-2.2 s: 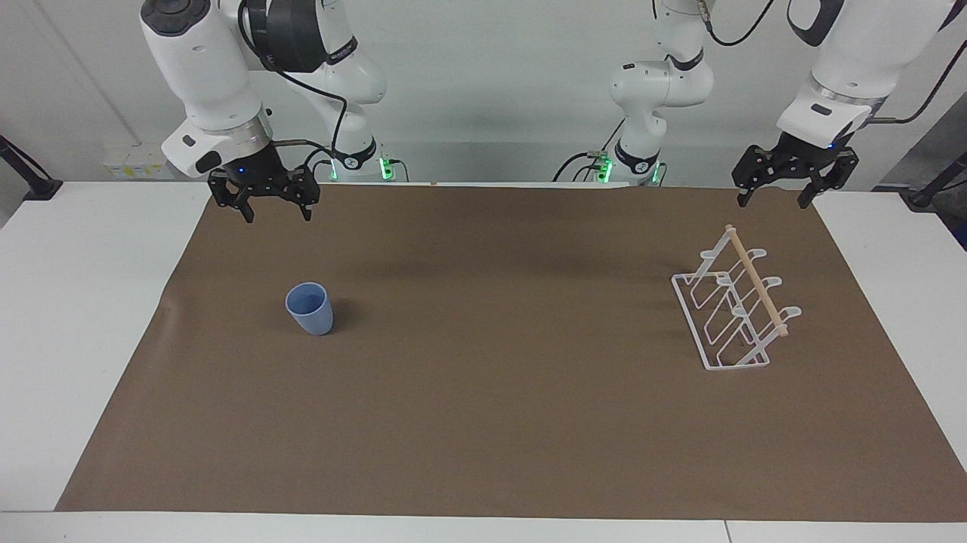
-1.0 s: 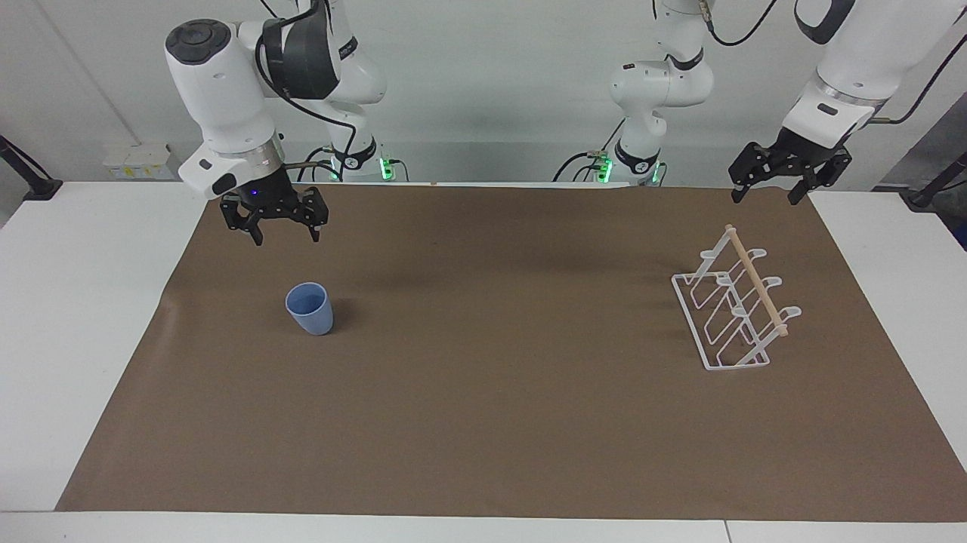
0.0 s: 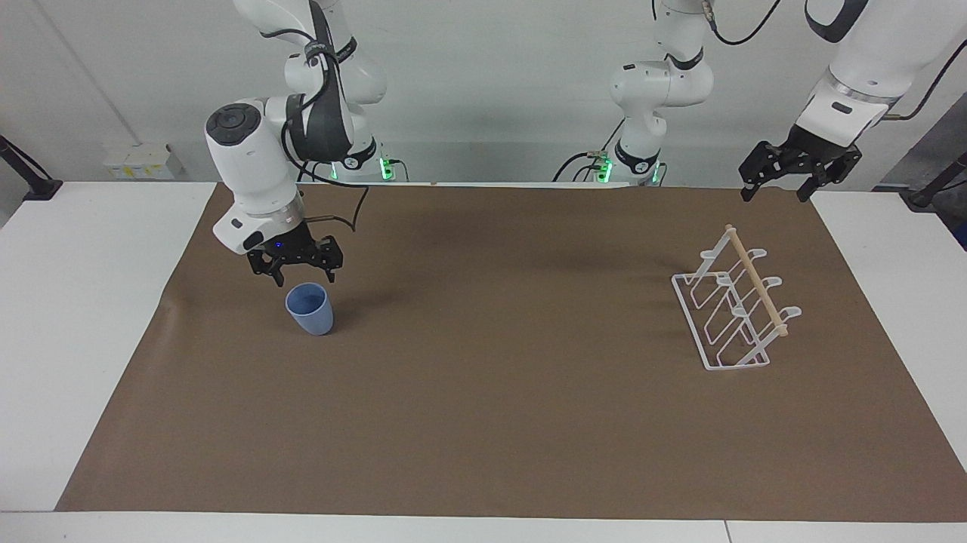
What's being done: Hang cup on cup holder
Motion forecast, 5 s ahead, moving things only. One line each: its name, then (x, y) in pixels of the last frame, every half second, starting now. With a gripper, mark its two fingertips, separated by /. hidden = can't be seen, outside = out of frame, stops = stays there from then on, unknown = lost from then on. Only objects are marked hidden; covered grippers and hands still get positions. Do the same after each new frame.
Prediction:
blue plastic cup: (310, 308) (310, 308) (310, 308) (310, 308) (310, 308) (311, 309) (312, 311) (310, 312) (296, 288) (293, 254) (314, 239)
robot's right gripper: (284, 285)/(331, 281) (304, 294)/(349, 291) (312, 300)/(356, 296) (311, 305)/(355, 301) (316, 306)/(351, 303) (329, 307)/(333, 307) (328, 307)/(331, 307) (316, 301)/(319, 301) (306, 273)/(309, 273) (310, 238)/(312, 238) (321, 226)/(324, 226)

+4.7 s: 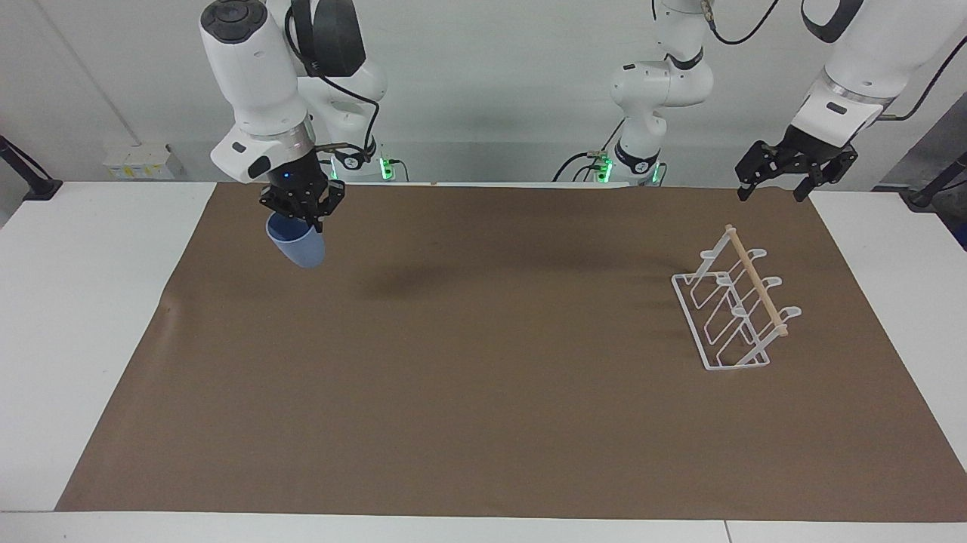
blue plastic cup: (296, 240) (328, 239) (381, 240) (453, 221) (534, 204) (585, 194) (615, 193) (631, 197) stops
robot's left gripper: (746, 197)/(799, 198) (745, 197)/(798, 198) (745, 197)/(797, 197) (743, 197)/(796, 198) (735, 193)/(788, 201) (719, 183)/(768, 211) (708, 173)/(740, 213) (691, 170)/(708, 210) (659, 167)/(672, 205) (636, 175)/(648, 209) (635, 189)/(646, 224)
robot's right gripper: (315, 229)/(318, 229) (340, 224)/(343, 223) (393, 222)/(396, 220) (459, 204)/(462, 202) (533, 190)/(535, 189) (580, 185)/(582, 185) (605, 188)/(606, 188) (619, 192)/(620, 193) stops

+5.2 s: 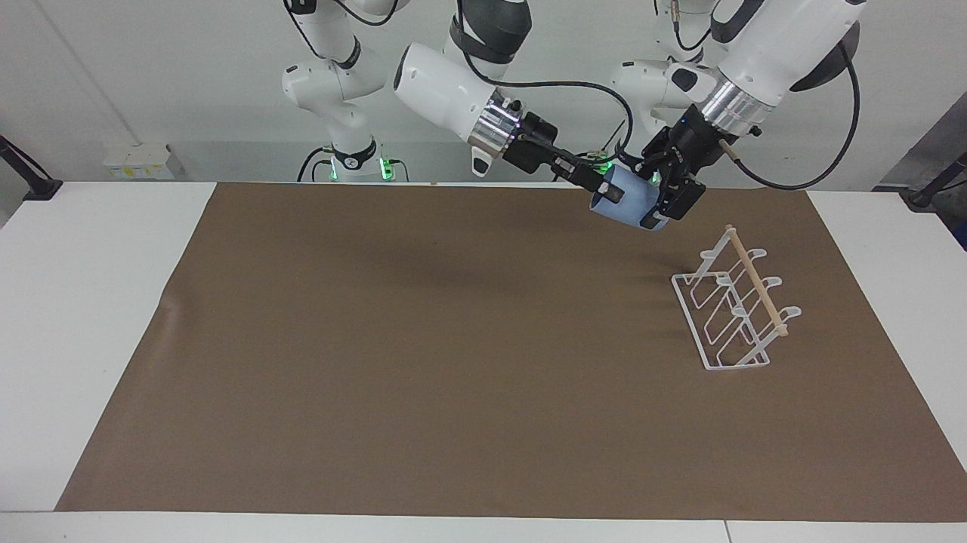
blue plastic cup: (632, 199) (630, 199) (630, 199) (631, 201) (638, 204) (667, 215) (714, 230) (748, 242) (764, 265) (773, 290) (780, 307)
robot's left gripper: (635, 190)/(646, 225) (635, 195)/(643, 224) (635, 195)/(644, 224) (636, 195)/(644, 224) (639, 198)/(648, 227) (675, 210)/(685, 239) (720, 222)/(733, 250) (753, 231)/(769, 257) (775, 253)/(787, 280) (784, 270)/(796, 298) (794, 294)/(805, 322)
robot's right gripper: (620, 197)/(621, 197) (620, 197)/(621, 198) (621, 197)/(621, 197) (621, 197)/(622, 197) (619, 191)/(625, 195) (618, 190)/(626, 194) (603, 203)/(620, 197) (538, 218)/(563, 207) (441, 217)/(470, 207) (374, 215)/(404, 209) (322, 226)/(354, 221)

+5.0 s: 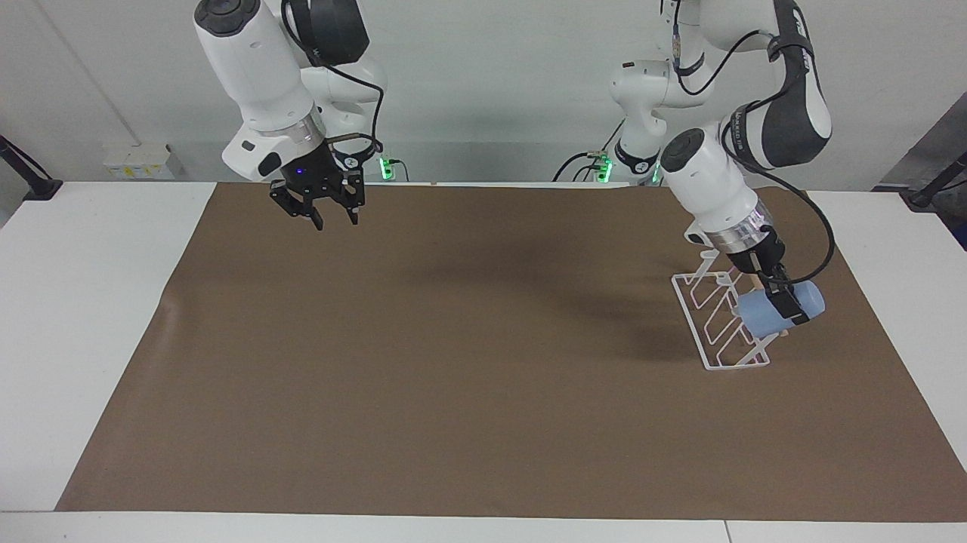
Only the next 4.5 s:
blue plastic cup: (780, 308) (776, 309) (772, 305) (772, 302) (727, 322) stops
robot's left gripper: (795, 294)/(806, 322) (792, 296)/(803, 324) (787, 289)/(798, 317) (788, 284)/(800, 313) (785, 277)/(800, 312) (765, 263)/(794, 294) (748, 247)/(794, 273) (750, 210)/(804, 233) (743, 185)/(800, 196) (752, 190)/(810, 197)
robot's right gripper: (321, 226)/(354, 221) (308, 231)/(341, 228) (297, 229)/(347, 224) (293, 229)/(343, 224) (286, 228)/(337, 224) stops

